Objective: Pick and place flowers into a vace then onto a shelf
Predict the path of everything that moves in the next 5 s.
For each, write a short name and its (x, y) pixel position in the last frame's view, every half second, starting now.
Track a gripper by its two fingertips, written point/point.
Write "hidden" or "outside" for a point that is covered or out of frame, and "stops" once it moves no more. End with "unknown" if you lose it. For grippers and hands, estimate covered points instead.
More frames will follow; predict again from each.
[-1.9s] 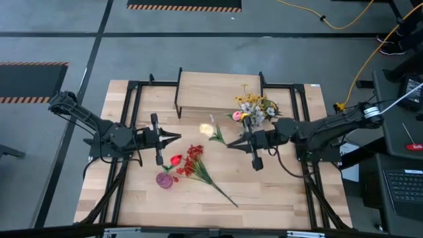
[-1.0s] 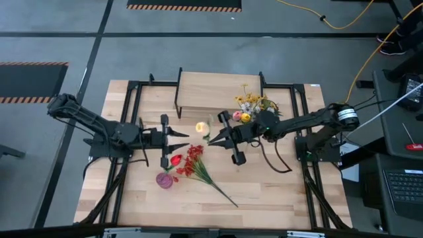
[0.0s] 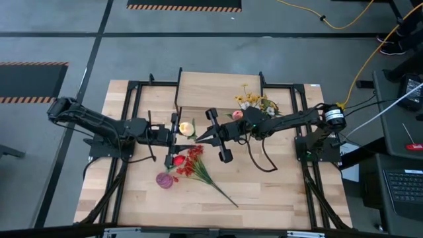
cream white tulip: (189, 132) (192, 134) (195, 136) (188, 125) (177, 115) (160, 121) (156, 126) (140, 136) (141, 155) (135, 176) (127, 184)
robot's left gripper: (198, 137)/(197, 146) (199, 136)/(199, 142) (199, 139)/(199, 139) (194, 136)/(194, 136) (186, 136)/(186, 136) (175, 143)/(175, 143) (164, 143)/(164, 143) (154, 154)/(154, 154) (151, 169)/(151, 169) (148, 185)/(148, 185) (147, 183)/(147, 183)
robot's right gripper: (196, 142)/(196, 142) (196, 140)/(196, 140) (196, 140)/(196, 140) (200, 144)/(197, 137) (207, 143)/(204, 137) (217, 147)/(217, 147) (226, 145)/(226, 145) (224, 147)/(224, 147) (224, 152)/(224, 152) (220, 157)/(220, 156) (219, 157)/(219, 157)

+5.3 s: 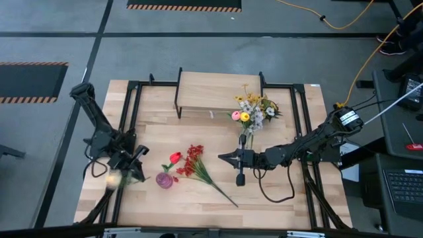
cream white tulip: (121, 178) (129, 157) (135, 165) (139, 171) (145, 172) (147, 173) (154, 172) (163, 171) (165, 172) (170, 173) (173, 173)
robot's left gripper: (144, 182)/(144, 182) (147, 175)/(147, 175) (149, 179)/(149, 179) (152, 181)/(152, 181) (155, 180)/(155, 180) (157, 180)/(157, 180) (160, 181)/(160, 181) (162, 180)/(162, 180) stops

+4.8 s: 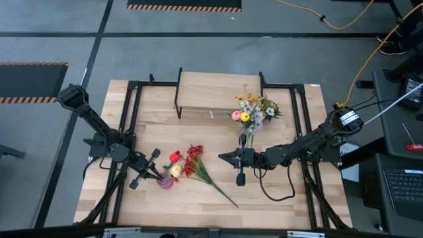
cream white tulip: (172, 173) (174, 172) (181, 184) (183, 187) (183, 189) (184, 190) stops

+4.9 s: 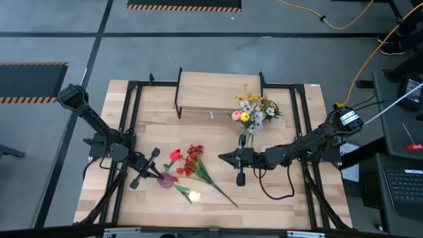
cream white tulip: (186, 192) (187, 193) (187, 194) (187, 194) (186, 194) (186, 194) (187, 192) (185, 193) (185, 188) (182, 175) (180, 172)
robot's left gripper: (164, 179)/(164, 180) (163, 180)/(163, 180) (163, 178)/(162, 180) (162, 177)/(160, 181) (166, 178)/(162, 185) (170, 181)/(165, 188) (171, 178)/(168, 184) (169, 181)/(169, 181) (169, 179)/(169, 179) (167, 171)/(167, 171) (166, 170)/(166, 170)

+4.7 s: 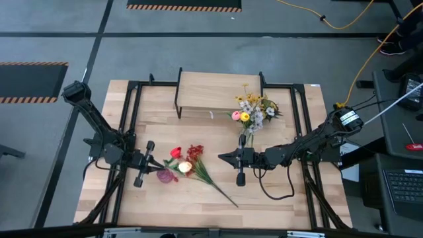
cream white tulip: (180, 169) (179, 174) (178, 178) (178, 178) (178, 178) (177, 177) (177, 177) (177, 177) (176, 176) (170, 168) (167, 165)
red tulip: (172, 159) (171, 159) (170, 159) (170, 156) (169, 153) stops

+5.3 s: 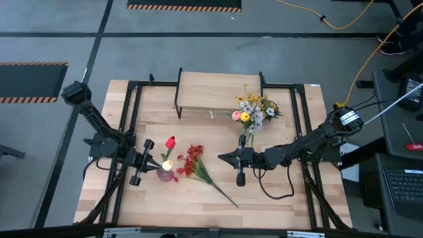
cream white tulip: (167, 168) (171, 178) stops
bunch of small red flowers: (200, 170) (200, 170) (200, 170) (200, 170) (200, 170) (200, 170) (200, 170) (200, 170) (199, 172) (198, 172) (205, 162)
robot's left gripper: (163, 168)/(163, 169) (162, 169)/(161, 173) (164, 168)/(162, 175) (161, 163)/(159, 170) (154, 171)/(154, 171) stops
robot's right gripper: (219, 157)/(219, 157) (219, 157)/(219, 157) (219, 157)/(219, 157) (219, 157)/(219, 157) (213, 167)/(213, 167) (217, 184)/(217, 184) (218, 193)/(220, 190) (221, 194)/(223, 188) (222, 192)/(224, 187) (223, 187)/(223, 187) (225, 180)/(225, 180)

